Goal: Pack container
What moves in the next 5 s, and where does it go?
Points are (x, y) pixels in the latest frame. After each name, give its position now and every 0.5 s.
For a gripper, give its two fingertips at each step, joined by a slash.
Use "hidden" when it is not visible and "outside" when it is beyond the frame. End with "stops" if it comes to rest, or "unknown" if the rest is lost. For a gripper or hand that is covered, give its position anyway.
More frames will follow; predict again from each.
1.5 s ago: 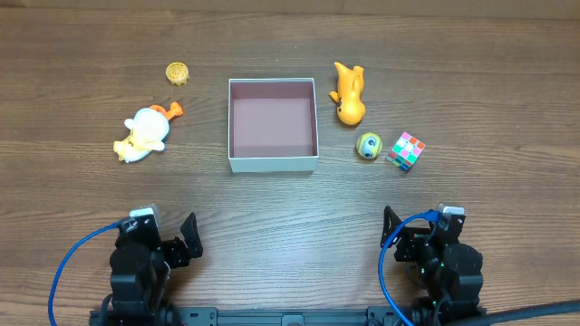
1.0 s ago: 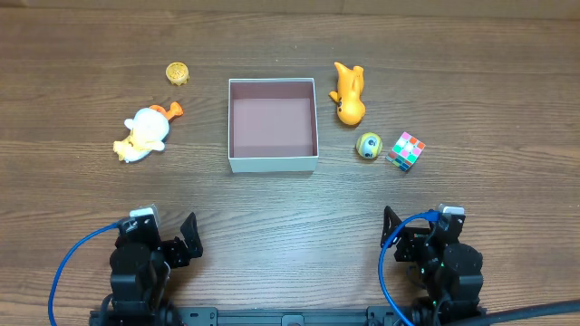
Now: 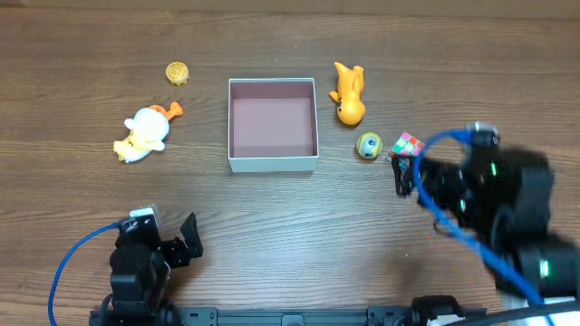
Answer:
multicolored puzzle cube: (406, 151) (406, 151) (406, 151) (406, 151) (405, 150) (404, 149) (404, 149) (405, 149) (405, 149) (408, 141) (411, 133)
robot's right gripper: (393, 157)/(438, 164) (379, 126)/(416, 148) (396, 124)/(431, 151) (402, 119)/(435, 147) (397, 131)/(428, 158) (394, 144)/(415, 162) (397, 144)/(414, 159) (389, 139)/(420, 165) (400, 143)/(419, 157) (401, 144)/(420, 157) (403, 122)/(427, 133)

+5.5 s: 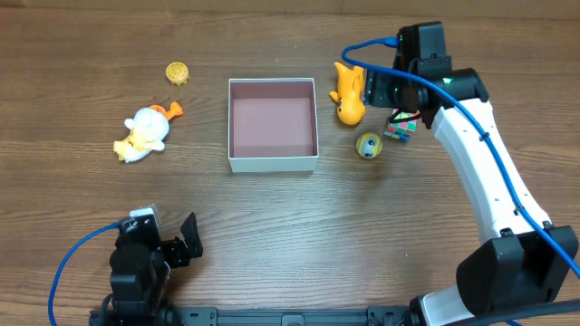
robot's right gripper: (368, 87)/(402, 89) (384, 92)/(417, 104) (393, 99)/(426, 115) (396, 105)/(431, 122) (390, 114)/(420, 128) (387, 114)/(416, 128) (388, 125)/(411, 136) (388, 129)/(409, 138) (389, 128)/(411, 136) (399, 88)/(423, 95) (332, 83)/(358, 81)

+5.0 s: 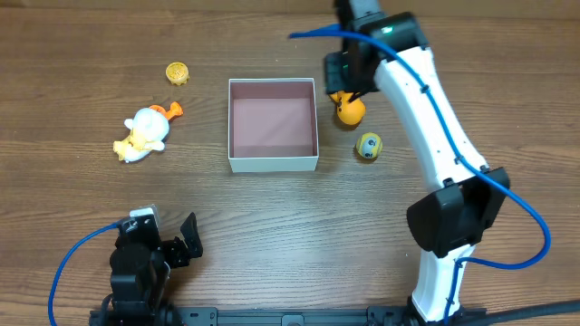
multicolored puzzle cube: hidden hidden hidden (293, 103) hidden hidden hidden (287, 119) (287, 119) hidden (302, 110)
robot's right gripper: (332, 83)/(358, 81) (276, 91)/(302, 90) (278, 110)/(302, 111) (278, 114)/(301, 115) (278, 120)/(300, 121) (277, 118)/(305, 120) (274, 118)/(306, 119) (260, 109)/(268, 108) (262, 118)/(269, 117) (265, 125)/(269, 124) (282, 114)/(287, 113)

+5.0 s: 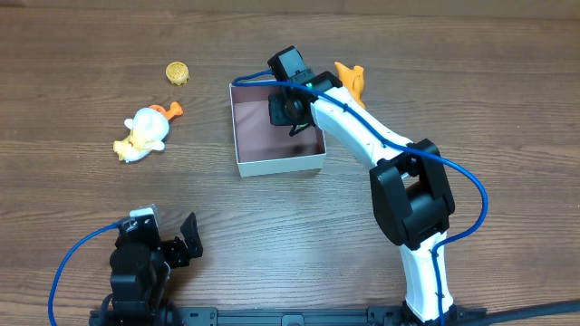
robot's right gripper: (282, 114)/(287, 113) (267, 116)/(290, 112) (294, 87)/(326, 84) (322, 95)/(323, 95) (295, 115)/(295, 115) (298, 124)/(299, 124) (316, 114)/(317, 114) (313, 112)/(314, 112) (306, 115)/(307, 115) (281, 98)/(300, 94) (358, 77)/(384, 79)

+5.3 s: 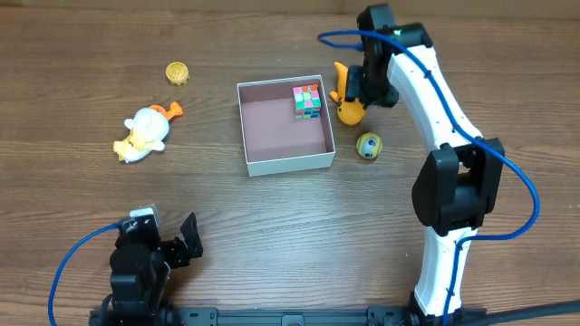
yellow ball with eye print: (369, 146) (369, 146) (368, 146) (367, 146) (366, 144) (363, 121) (341, 89) (274, 113) (259, 110) hidden hidden
robot's right gripper: (352, 101)/(374, 103) (352, 124)/(377, 128) (353, 135)/(381, 139) (358, 141)/(380, 144) (360, 143)/(377, 145) (361, 114)/(379, 116) (329, 84)/(347, 83) (279, 95)/(298, 91) (279, 108)/(297, 105) (268, 119)/(285, 115) (272, 131)/(289, 126)

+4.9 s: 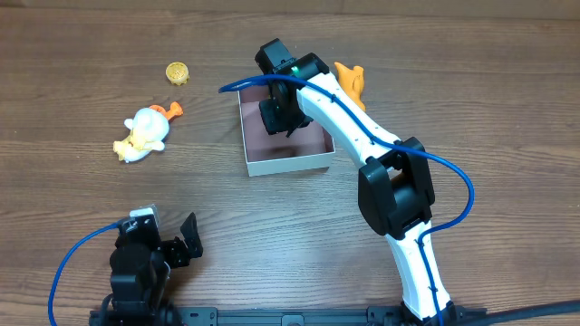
orange toy animal: (349, 94) (349, 94) (349, 94) (349, 94) (348, 94) (347, 93) (348, 90) (351, 83) (354, 76) (359, 65) (364, 56)
robot's right gripper: (271, 128)/(287, 124) (270, 110)/(288, 105) (363, 51)/(386, 53) (354, 91)/(372, 93) (342, 94)/(363, 96) (337, 92)/(357, 93) (335, 87)/(358, 88) (346, 86)/(354, 86) (354, 76)/(358, 76) (366, 49)/(366, 49) (336, 64)/(336, 64)

